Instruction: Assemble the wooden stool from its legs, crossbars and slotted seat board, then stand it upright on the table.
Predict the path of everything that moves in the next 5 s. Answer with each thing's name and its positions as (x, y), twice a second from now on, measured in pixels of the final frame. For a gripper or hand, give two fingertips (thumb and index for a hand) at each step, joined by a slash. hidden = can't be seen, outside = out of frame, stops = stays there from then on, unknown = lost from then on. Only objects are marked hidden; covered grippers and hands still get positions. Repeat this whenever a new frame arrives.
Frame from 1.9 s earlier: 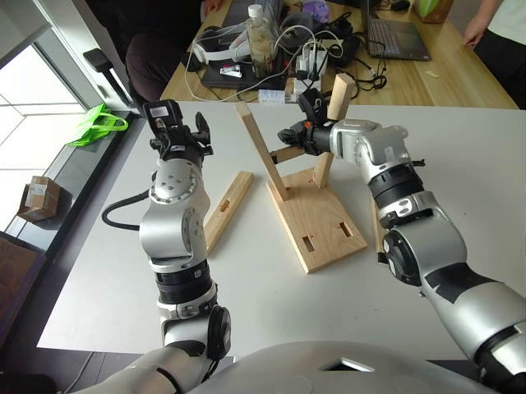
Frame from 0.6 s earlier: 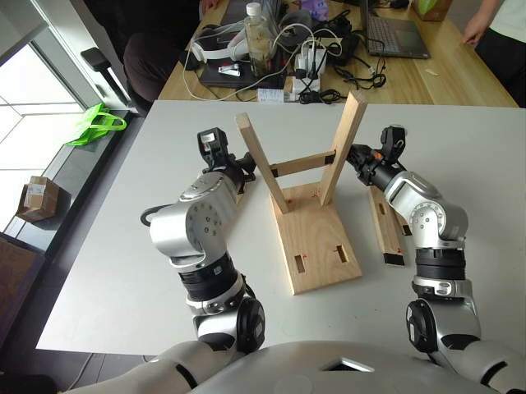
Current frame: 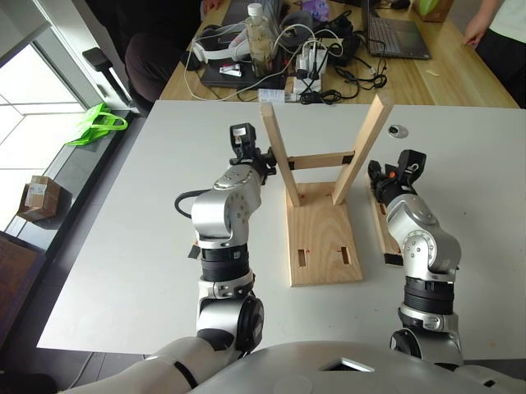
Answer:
slotted wooden seat board with two legs and crossbar: (324, 202) (328, 201) (328, 201) (328, 201) (328, 201) (328, 201) (305, 190) (277, 177) (265, 172) (265, 173) (263, 175)
left gripper: (254, 149)/(273, 146) (228, 133)/(249, 132) (216, 122)/(240, 122) (192, 123)/(219, 122) (159, 132)/(189, 131) (126, 141)/(159, 139) (165, 168)/(192, 168) (221, 200)/(240, 201) (252, 220)/(269, 228) (262, 219)/(278, 229) (268, 207)/(284, 215)
right gripper: (370, 163)/(376, 161) (380, 171)/(385, 168) (374, 166)/(380, 164) (388, 161)/(394, 158) (414, 156)/(419, 153) (439, 151)/(445, 147) (420, 156)/(426, 153) (389, 164)/(395, 161) (358, 90)/(365, 86) (338, 26)/(347, 23) (325, 4)/(337, 4)
hand on the right: (476, 40)/(464, 44) (476, 40)/(464, 44) (476, 40)/(464, 44) (476, 40)/(465, 45) (477, 41)/(465, 45) (477, 41)/(466, 45) (480, 40)/(468, 44) (484, 39)/(471, 43) (485, 39)/(473, 43) (489, 35)/(477, 38) (496, 28)/(484, 31)

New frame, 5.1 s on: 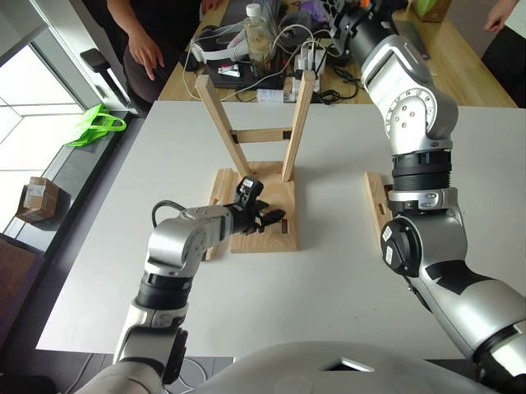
slotted wooden seat board with two legs and crossbar: (263, 176) (266, 188) (268, 193) stops
short wooden crossbar with black ends: (399, 210) (399, 210) hidden hidden (399, 210) (399, 212) (395, 212) (399, 212) (401, 212) (407, 207) (414, 187)
left gripper: (269, 204)/(285, 213) (273, 224)/(289, 236) (275, 228)/(290, 240) (270, 211)/(287, 223) (214, 185)/(235, 194) (161, 182)/(188, 183) (159, 175)/(186, 173) (169, 171)/(195, 170) (176, 170)/(202, 169) (188, 169)/(214, 167) (196, 155)/(224, 155)
right gripper: (323, 0)/(335, 0) outside (266, 45)/(270, 30) outside (445, 29)/(456, 22) (413, 187)/(425, 181) (397, 224)/(410, 217) (398, 219)/(414, 214) (394, 219)/(411, 215) (399, 220)/(414, 216) (412, 204)/(423, 200)
hand on the left: (163, 66)/(152, 80) (29, 49)/(0, 36) outside outside outside outside (67, 49)/(52, 49) (130, 61)/(120, 66) (163, 66)/(159, 74) stops
hand on the right: (497, 27)/(486, 30) (524, 18)/(518, 21) (485, 46)/(473, 57) outside (496, 36)/(482, 45) (496, 39)/(483, 48) stops

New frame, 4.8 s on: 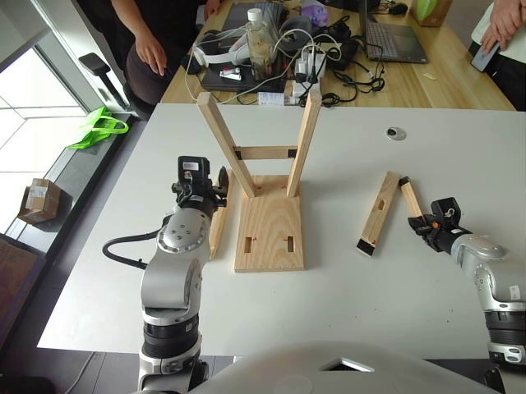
short wooden crossbar with black ends: (413, 203) (415, 164) (375, 13) (321, 116) (291, 161) (286, 160) (290, 143) (304, 136) (380, 139) (412, 178) (398, 182)
left gripper: (197, 167)/(224, 166) (194, 136)/(224, 139) (242, 3)/(273, 51) (293, 104)/(302, 139) (292, 148)/(293, 176) (276, 150)/(280, 175) (278, 142)/(287, 167) (263, 127)/(281, 150) (196, 87)/(225, 101) (157, 142)/(182, 142) (148, 156)/(170, 148)
right gripper: (408, 219)/(421, 215) (417, 181)/(427, 178) (376, 34)/(397, 21) (334, 135)/(341, 122) (307, 175)/(310, 162) (295, 152)/(299, 142) (292, 114)/(297, 105) (310, 98)/(316, 91) (396, 106)/(402, 100) (429, 155)/(434, 149) (412, 159)/(416, 153)
hand on the left: (166, 66)/(163, 75) (165, 63)/(162, 73) (159, 62)/(155, 73) (156, 62)/(153, 73) (156, 62)/(154, 74) (128, 63)/(127, 76) (122, 53)/(117, 66) (144, 60)/(137, 68) (50, 57)/(23, 41) (34, 55)/(0, 33) outside

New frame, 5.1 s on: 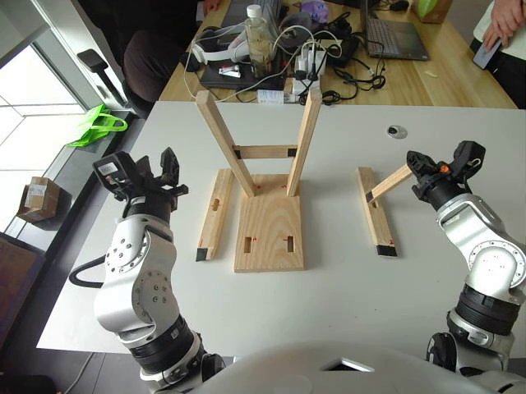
slotted wooden leg with black tip: (376, 212) (376, 212) (377, 213) (376, 212) (374, 208) (376, 200) (384, 160) (386, 88) (338, 88) (302, 105) (291, 114)
short wooden crossbar with black ends: (394, 181) (394, 180) (394, 186) (382, 188) (379, 185) (380, 177) (406, 136) (451, 61) (432, 57) (403, 83) (394, 96)
left gripper: (147, 155)/(169, 147) (149, 153)/(171, 144) (157, 150)/(180, 143) (162, 147)/(185, 141) (162, 141)/(186, 136) (158, 125)/(184, 119) (167, 84)/(195, 77) (260, 53)/(279, 40) (297, 58)/(318, 41) (305, 69)/(325, 51) (304, 76)/(323, 60)
right gripper: (407, 157)/(410, 151) (406, 155)/(409, 149) (404, 164)/(407, 158) (383, 165)/(390, 161) (377, 162)/(385, 158) (378, 154)/(386, 150) (417, 108)/(426, 104) (493, 26)/(501, 24) (490, 0)/(499, 0) (458, 7)/(471, 7) (443, 19)/(456, 17)
hand on the left: outside outside (160, 57)/(160, 67) (157, 56)/(158, 67) (95, 49)/(90, 53) (26, 48)/(12, 44) (93, 88)/(75, 93) (142, 103)/(139, 113) (149, 105)/(146, 117) (136, 95)/(133, 105) (124, 48)/(118, 57)

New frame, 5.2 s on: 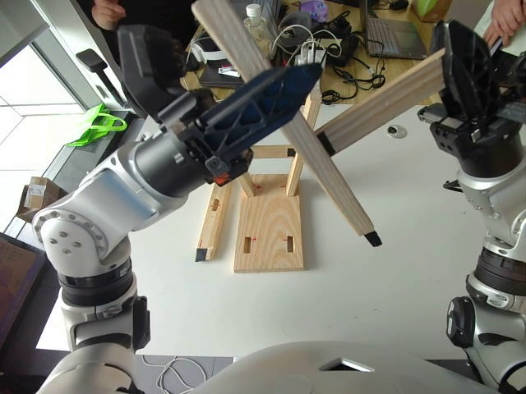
slotted wooden leg with black tip: (285, 117) (286, 178) (342, 112) (356, 151) (370, 190) (372, 198) (374, 197) (375, 197) (375, 197) (375, 197) (381, 167)
short wooden crossbar with black ends: (390, 99) (357, 155) (422, 99) (404, 135) (386, 170) (381, 177) (383, 177) (383, 177) (383, 177) (382, 177) (401, 147)
left gripper: (304, 80)/(322, 66) (298, 126)/(313, 120) (271, 125)/(284, 114) (219, 127)/(242, 121) (166, 130)/(199, 128) (161, 137)/(196, 136) (158, 135)/(193, 134) (163, 136)/(198, 135) (170, 136)/(201, 135) (159, 129)/(189, 127) (173, 105)/(202, 100)
right gripper: (438, 23)/(450, 21) (390, 98)/(395, 94) (468, 48)/(478, 43) (433, 95)/(442, 91) (397, 142)/(406, 140) (390, 151)/(398, 149) (390, 152)/(398, 151) (390, 153)/(398, 151) (390, 153)/(398, 151) (387, 153)/(395, 151) (413, 122)/(419, 121)
hand on the left: (124, 12)/(115, 21) (134, 12)/(134, 30) (156, 31)/(155, 41) (153, 32)/(151, 44) (149, 32)/(148, 47) stops

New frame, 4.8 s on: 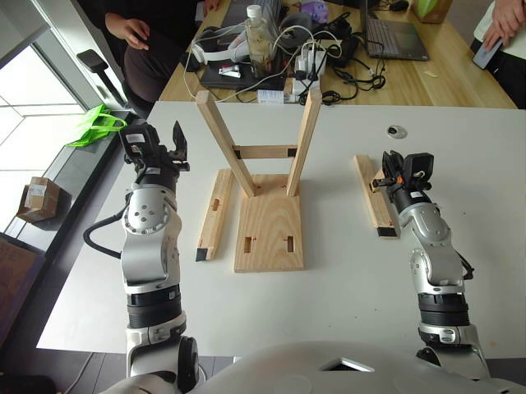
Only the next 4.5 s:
slotted wooden leg with black tip: (375, 197) (390, 122) (405, 48) (297, 113) (293, 129) (327, 134) (360, 138) (381, 161) (380, 190) (378, 191)
short wooden crossbar with black ends: (381, 177) (433, 101) (485, 25) (394, 109) (386, 125) (396, 124) (407, 124) (403, 143) (387, 172) (386, 173)
left gripper: (145, 123)/(177, 121) (215, 79)/(240, 69) (284, 34)/(302, 16) (319, 74)/(338, 57) (311, 84)/(327, 72) (239, 91)/(261, 81) (167, 98)/(195, 90) (133, 117)/(167, 112) (154, 140)/(188, 137) (162, 141)/(196, 140)
right gripper: (385, 153)/(392, 151) (455, 76)/(459, 76) (524, 0)/(524, 0) (446, 48)/(457, 46) (435, 63)/(445, 61) (435, 76)/(444, 74) (435, 90)/(443, 87) (419, 118)/(426, 116) (394, 149)/(402, 148) (392, 150)/(401, 148)
hand on the left: (149, 32)/(147, 48) (143, 32)/(141, 46) (138, 31)/(136, 45) (159, 55)/(156, 64) (165, 57)/(160, 67) (165, 58)/(161, 68) (165, 59)/(162, 69) (166, 60)/(163, 71) stops
hand on the right: (496, 39)/(484, 48) (497, 40)/(484, 48) (497, 40)/(485, 48) (507, 49)/(494, 57) (507, 49)/(494, 57) (509, 47)/(496, 55) (512, 44)/(499, 52) (509, 43)/(497, 51) (502, 43)/(490, 51) (498, 42)/(486, 50)

